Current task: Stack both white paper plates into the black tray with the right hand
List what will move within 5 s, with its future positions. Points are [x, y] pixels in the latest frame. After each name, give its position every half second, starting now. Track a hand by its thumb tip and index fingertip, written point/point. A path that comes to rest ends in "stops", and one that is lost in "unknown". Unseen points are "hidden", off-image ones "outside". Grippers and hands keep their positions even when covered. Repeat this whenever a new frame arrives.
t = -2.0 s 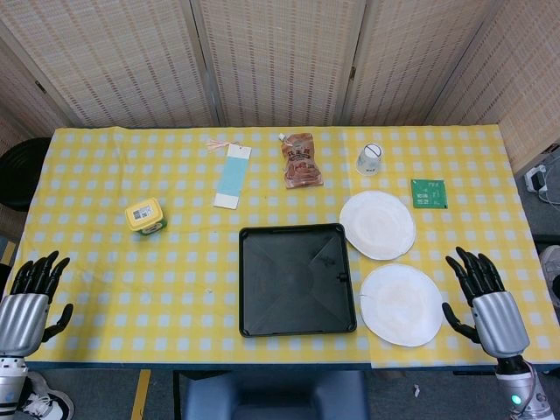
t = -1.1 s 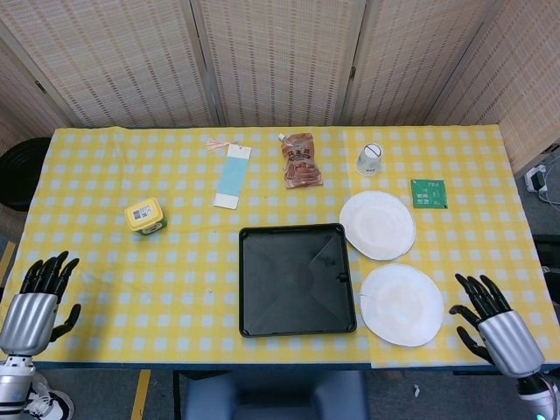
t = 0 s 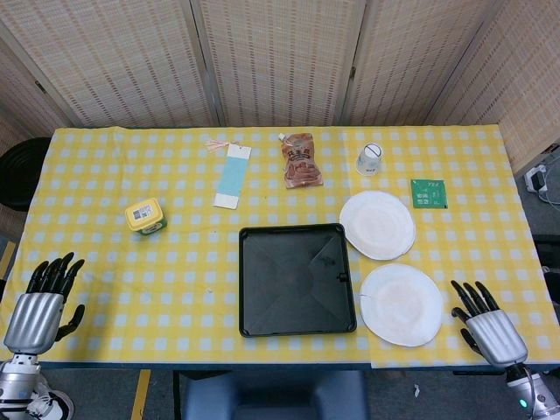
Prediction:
white paper plate: [402, 304] [402, 304] [402, 304] [401, 304] [398, 303] [396, 299] [398, 294] [355, 282] [313, 277] [305, 274] [298, 273]
left robot hand: [81, 305]/[83, 261] [83, 307]/[85, 262] [84, 307]/[86, 262] [83, 307]/[85, 261] [81, 305]/[83, 261] [81, 305]/[84, 261] [82, 306]/[84, 261] [78, 304]/[78, 259] [73, 304]/[71, 257] stops
right robot hand: [463, 330]/[454, 315] [458, 325]/[445, 304] [444, 325]/[432, 304] [438, 327]/[423, 307] [433, 328]/[421, 312] [431, 326]/[421, 309] [435, 322]/[426, 309] [398, 309]/[388, 296] [349, 293]/[340, 283] [338, 286]/[329, 277] [332, 282]/[310, 266]

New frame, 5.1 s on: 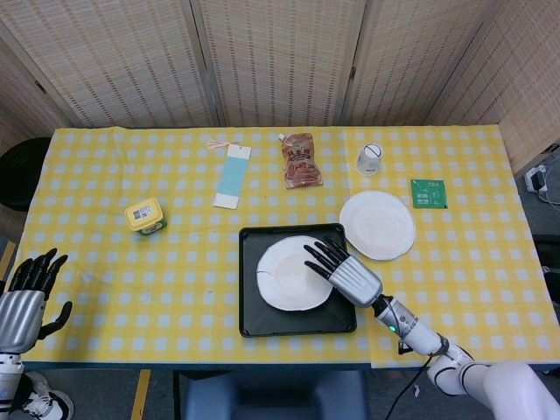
white paper plate: [377, 225] [377, 225] [377, 225] [377, 225] [377, 225] [377, 224] [376, 221] [376, 223] [379, 220] [358, 232] [319, 254]
left robot hand: [69, 303]/[66, 256] [68, 303]/[66, 256] [73, 304]/[71, 258] [76, 304]/[75, 259] [73, 304]/[72, 258] [72, 304]/[70, 257] [71, 304]/[69, 257] [70, 303]/[67, 256] [70, 303]/[68, 257] [67, 303]/[64, 257] [60, 303]/[54, 256]
right robot hand: [331, 282]/[305, 263] [334, 283]/[305, 263] [387, 281]/[368, 252] [399, 277]/[392, 255] [387, 269]/[383, 251] [383, 262]/[380, 248] [382, 257]/[381, 249] [382, 255]/[382, 251] [392, 249]/[393, 245] [376, 260]/[376, 255] [342, 285]/[340, 276]

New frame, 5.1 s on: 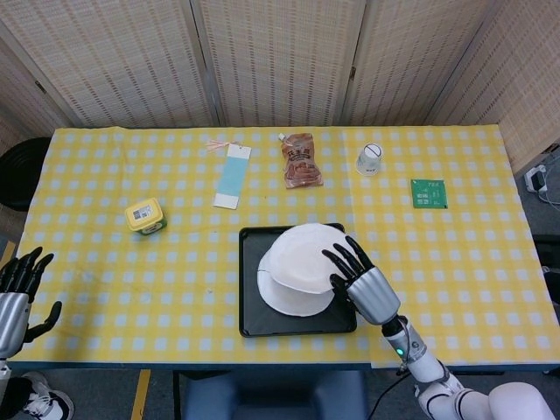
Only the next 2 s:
white paper plate: [312, 258] [293, 266] [290, 267] stops
left robot hand: [59, 303]/[53, 255] [46, 302]/[37, 254] [42, 300]/[32, 253] [43, 299]/[34, 253] [48, 300]/[41, 254]
right robot hand: [335, 290]/[333, 281] [316, 295]/[311, 285] [313, 296]/[306, 285] [317, 297]/[302, 279] [349, 296]/[331, 263]

